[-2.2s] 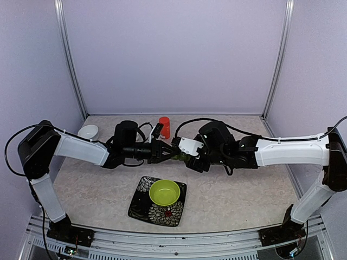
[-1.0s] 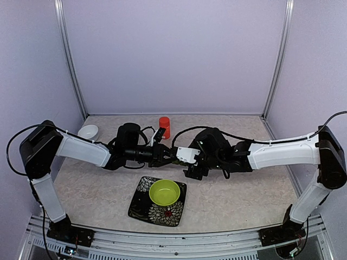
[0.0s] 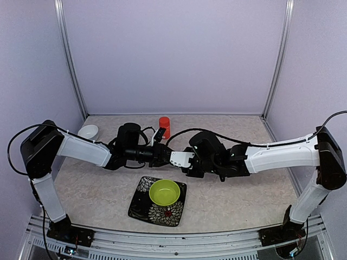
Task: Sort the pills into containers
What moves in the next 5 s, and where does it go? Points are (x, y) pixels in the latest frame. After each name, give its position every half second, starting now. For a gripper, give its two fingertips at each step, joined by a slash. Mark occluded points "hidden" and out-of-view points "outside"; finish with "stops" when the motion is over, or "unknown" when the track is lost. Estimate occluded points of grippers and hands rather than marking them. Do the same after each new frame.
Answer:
green pill organizer: hidden (181, 161) (181, 162) (181, 161) (181, 161) (182, 162) (181, 163) (182, 164) (183, 164) (184, 167) (186, 170)
robot's left gripper: (178, 159)/(180, 157) (178, 160)/(180, 158) (177, 160)/(179, 158) (177, 159)/(179, 157) (177, 159)/(179, 157) (176, 160)/(178, 158) (175, 162)/(178, 161) (175, 162)/(177, 160) (176, 163)/(178, 161) (178, 165)/(180, 164) (179, 168)/(181, 166)
robot's right gripper: (180, 165)/(182, 155) (181, 167)/(183, 155) (178, 170)/(181, 155) (180, 165)/(183, 152) (180, 165)/(182, 155) (180, 166)/(181, 157) (179, 169)/(182, 156) (182, 165)/(186, 149) (183, 151)/(190, 135) (185, 154)/(191, 138) (184, 163)/(187, 147)

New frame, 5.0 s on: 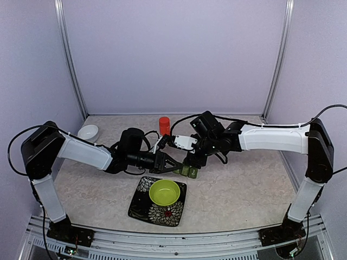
green pill organizer: (186, 170) (184, 164) (184, 154) (183, 154) (184, 156) stops
robot's left gripper: (179, 168)/(181, 167) (178, 162)/(180, 161) (178, 154)/(180, 152) (178, 154)/(180, 152) (179, 156)/(182, 154) (174, 157)/(181, 153) (165, 153)/(174, 151) (157, 134)/(172, 132) (156, 113)/(173, 113) (154, 123)/(170, 125) (162, 120)/(169, 121)
robot's right gripper: (183, 163)/(187, 148) (190, 151)/(199, 134) (199, 145)/(213, 131) (202, 146)/(217, 132) (202, 147)/(217, 132) (195, 151)/(210, 138) (188, 152)/(201, 142) (189, 154)/(204, 143) (195, 150)/(211, 138) (198, 153)/(214, 142) (199, 154)/(215, 143)

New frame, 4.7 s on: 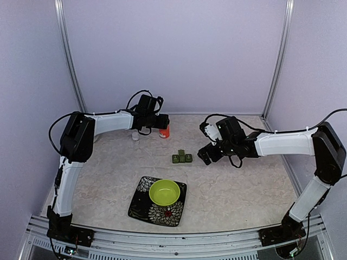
red pill bottle: (164, 128) (167, 129) (178, 126) (201, 133) (212, 137) (215, 137) (216, 137) (217, 137) (219, 136) (220, 135) (215, 137)
red bottle cap: hidden (167, 121) (175, 115) (195, 120) (203, 124) (206, 123) (208, 124) (208, 124) (210, 123) (211, 122) (204, 125)
robot's left gripper: (158, 120)/(170, 122) (163, 121)/(170, 122) (171, 119)/(178, 121) (194, 120)/(196, 125) (205, 125)/(204, 132) (208, 123)/(207, 130) (211, 125)/(210, 132) (211, 125)/(210, 131) (211, 124)/(211, 130) (210, 125)/(214, 126) (199, 121)/(206, 125)
robot's right gripper: (199, 154)/(215, 143) (198, 154)/(214, 143) (199, 151)/(211, 138) (211, 152)/(217, 134) (216, 150)/(216, 131) (214, 149)/(213, 133) (212, 145)/(211, 134) (210, 146)/(209, 136) (210, 145)/(209, 136) (212, 142)/(216, 133) (210, 143)/(213, 134)

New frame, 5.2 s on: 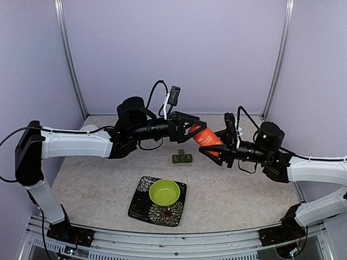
red pill bottle: (208, 141) (205, 140) (208, 136) (213, 131) (212, 135) (204, 144) (204, 141) stops
red bottle cap: (195, 130) (194, 129) (198, 124) (203, 119) (202, 124) (192, 134) (193, 130) (193, 130) (194, 130) (194, 131) (194, 133)
robot's left gripper: (201, 119)/(207, 125) (204, 120)/(209, 128) (203, 121)/(209, 129) (201, 124)/(204, 132) (195, 114)/(198, 122) (208, 124)/(209, 134) (206, 125)/(208, 135) (200, 124)/(203, 132) (199, 124)/(200, 130) (198, 125)/(200, 128) (196, 127)/(200, 126)
robot's right gripper: (200, 148)/(202, 138) (195, 146)/(199, 138) (199, 142)/(204, 134) (208, 133)/(215, 126) (205, 144)/(207, 135) (197, 152)/(198, 143) (197, 148)/(200, 140) (198, 148)/(201, 139) (198, 150)/(201, 140) (198, 149)/(201, 140) (200, 148)/(205, 138)

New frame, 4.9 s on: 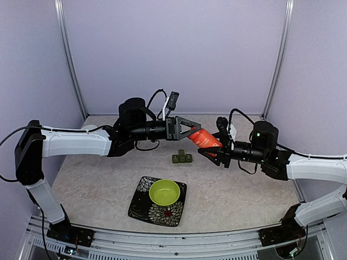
red bottle cap: (194, 133) (195, 134) (197, 135) (195, 134) (191, 133) (189, 133) (190, 131) (192, 127) (194, 125) stops
robot's left gripper: (197, 127)/(200, 126) (196, 130)/(201, 128) (194, 130)/(201, 125) (189, 121)/(199, 119) (199, 122)/(206, 126) (199, 123)/(206, 128) (196, 126)/(204, 130) (194, 126)/(201, 130) stops
robot's right gripper: (199, 149)/(204, 138) (200, 150)/(206, 140) (201, 150)/(207, 139) (199, 152)/(203, 141) (193, 153)/(197, 142) (192, 151)/(196, 140) (193, 149)/(198, 138) (197, 144)/(202, 134) (198, 144)/(203, 134) stops

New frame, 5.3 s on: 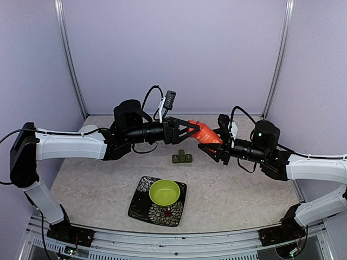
red pill bottle: (208, 137) (209, 137) (210, 135) (210, 137) (212, 140) (214, 141) (212, 143) (206, 148) (200, 150) (195, 154) (193, 157)
red bottle cap: (192, 126) (191, 134) (190, 133) (172, 135) (158, 147) (153, 155) stops
robot's left gripper: (195, 125)/(200, 128) (195, 126)/(199, 128) (193, 125)/(198, 126) (173, 127)/(180, 126) (156, 147)/(165, 148) (151, 150)/(160, 152) (148, 148)/(162, 152) (150, 141)/(166, 145) (151, 143)/(168, 147) stops
robot's right gripper: (199, 144)/(204, 133) (199, 144)/(204, 133) (200, 142)/(206, 132) (201, 143)/(208, 133) (205, 146)/(212, 137) (206, 148)/(212, 138) (205, 150)/(211, 141) (200, 155)/(206, 147) (195, 157)/(200, 148) (191, 163)/(196, 155) (190, 165)/(195, 158)

